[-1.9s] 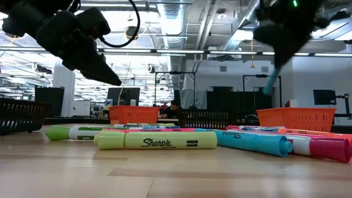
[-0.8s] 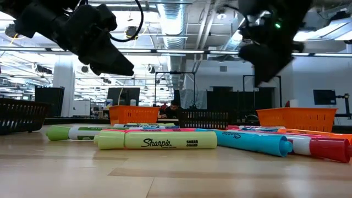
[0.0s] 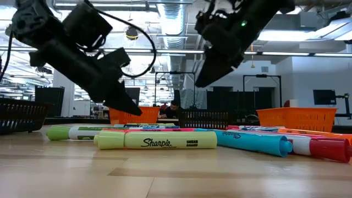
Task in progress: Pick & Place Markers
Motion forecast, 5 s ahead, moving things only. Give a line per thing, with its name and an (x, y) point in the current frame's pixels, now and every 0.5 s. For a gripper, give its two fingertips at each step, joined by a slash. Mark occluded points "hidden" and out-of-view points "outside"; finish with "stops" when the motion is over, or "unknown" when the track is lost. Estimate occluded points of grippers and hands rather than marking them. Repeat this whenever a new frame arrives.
yellow highlighter: (150, 126) (150, 126) (151, 123) (155, 101) (157, 91) (157, 92) (159, 94) (189, 83) (255, 69) (291, 82) (291, 98)
robot's left gripper: (138, 112)/(140, 113) (138, 123)/(140, 124) (138, 130)/(140, 131) (145, 97)/(145, 97) (142, 95)/(141, 94) stops
robot's right gripper: (197, 87)/(201, 87) (199, 91)/(202, 91) (198, 91)/(202, 91) (180, 83)/(183, 84) (157, 98)/(160, 95) (154, 100)/(156, 98) (154, 99)/(155, 98) (171, 91)/(173, 89) (273, 69)/(277, 67) (292, 95)/(296, 92) (290, 118)/(294, 116)

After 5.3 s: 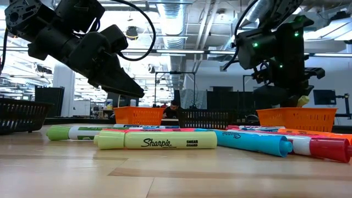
orange highlighter: (316, 136) (316, 136) (316, 136) (312, 136) (304, 135) (285, 115) (299, 81) hidden hidden hidden hidden
robot's right gripper: (290, 118)/(294, 116) (285, 118)/(295, 112) (260, 91)/(272, 90) (307, 116)/(322, 117) (288, 148)/(300, 145) (272, 118)/(275, 118) (289, 84)/(294, 82) (283, 108)/(290, 104) (256, 93)/(262, 91) (247, 87)/(251, 89) (245, 89)/(250, 90)

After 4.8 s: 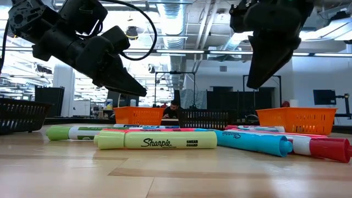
teal dry-erase marker: (257, 130) (257, 130) (257, 130) (256, 130) (233, 112) (173, 47) (172, 48) (170, 50) (168, 52) (115, 61) (27, 74)
robot's left gripper: (145, 94)/(144, 92) (145, 94)/(144, 92) (145, 94)/(144, 92) (145, 94)/(144, 92) (147, 91)/(146, 89) (157, 68)/(155, 63) (162, 40)/(160, 33) (166, 23)/(166, 18) (166, 27)/(166, 23) (144, 65)/(144, 62) (50, 73)/(50, 68)
robot's right gripper: (249, 88)/(253, 89) (244, 94)/(248, 94) (260, 117)/(263, 116) (262, 136)/(262, 134) (242, 123)/(242, 123) (171, 46)/(172, 48) (173, 54)/(174, 57) (169, 49)/(171, 52) (168, 47)/(170, 50) (168, 54)/(173, 58) (169, 57)/(174, 60)

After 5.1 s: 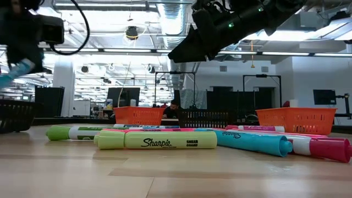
teal dry-erase marker: (10, 76) (15, 66) (47, 101) hidden hidden hidden hidden hidden hidden hidden hidden
dark blue dry-erase marker: (146, 128) (146, 128) (146, 128) (146, 128) (146, 128) (146, 128) (147, 128) (148, 127) (149, 125) (142, 119) (135, 111)
black plastic basket: (8, 116) (12, 116) (23, 117) (36, 117) (41, 117) stops
robot's left gripper: (41, 71)/(40, 65) (6, 83)/(5, 77) (62, 102)/(61, 97) (85, 101)/(84, 95) (55, 103)/(50, 93) (98, 66)/(92, 56) (116, 71)/(112, 64) (130, 97)/(128, 94) (132, 118)/(130, 116) (134, 118)/(132, 118) (134, 119)/(131, 119)
robot's right gripper: (169, 57)/(174, 60) (168, 55)/(173, 60) (168, 55)/(173, 60) (168, 53)/(171, 59) (159, 76)/(160, 80) (150, 110)/(153, 111) (155, 119)/(158, 119) (167, 130)/(168, 128) (171, 132)/(171, 131) (165, 127)/(165, 127) (155, 119)/(156, 119)

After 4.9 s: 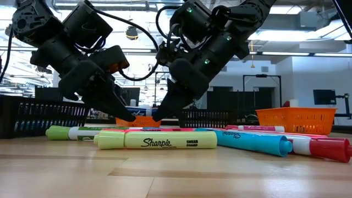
thin purple marker: hidden hidden hidden hidden hidden hidden hidden (134, 99) (141, 92) hidden hidden
black plastic basket: (39, 117) (38, 115) (38, 112) (37, 109) (36, 115) stops
robot's left gripper: (134, 119)/(131, 119) (133, 119)/(132, 118) (80, 94)/(79, 91) (34, 116)/(33, 114) (45, 113)/(44, 109) (81, 82)/(79, 77) (114, 50)/(113, 46) (125, 46)/(124, 43) (125, 46)/(125, 42) (125, 45)/(124, 41) (111, 44)/(106, 37)
robot's right gripper: (155, 119)/(156, 119) (155, 119)/(157, 118) (157, 122)/(161, 121) (161, 124)/(163, 123) (161, 124)/(163, 124) (160, 124)/(162, 123) (153, 143)/(155, 140) (141, 128)/(141, 128) (139, 85)/(141, 85) (142, 102)/(146, 103) (155, 76)/(159, 77)

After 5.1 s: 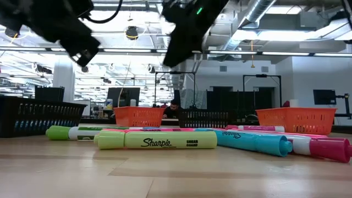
green dry-erase marker: (92, 133) (92, 133) (93, 132) (100, 127) (63, 79) hidden hidden hidden hidden hidden hidden
slim blue highlighter: (134, 130) (134, 130) (134, 130) (134, 130) (134, 130) (134, 130) (134, 130) (134, 130) (145, 118) (165, 107) (173, 124)
robot's left gripper: (99, 45)/(92, 36) (106, 66)/(99, 56) (93, 128)/(85, 126) (96, 131)/(92, 130) (59, 69)/(59, 65) (33, 104)/(36, 99) (61, 76)/(62, 69) (98, 59)/(94, 53) (125, 112)/(119, 110) (128, 135)/(125, 137) (129, 127)/(129, 128)
robot's right gripper: (165, 65)/(168, 66) (198, 25)/(200, 28) (211, 79)/(210, 80) (198, 75)/(199, 77) (199, 74)/(199, 76) (199, 72)/(200, 75) (197, 71)/(198, 73) (189, 88)/(191, 90) (183, 91)/(185, 95) stops

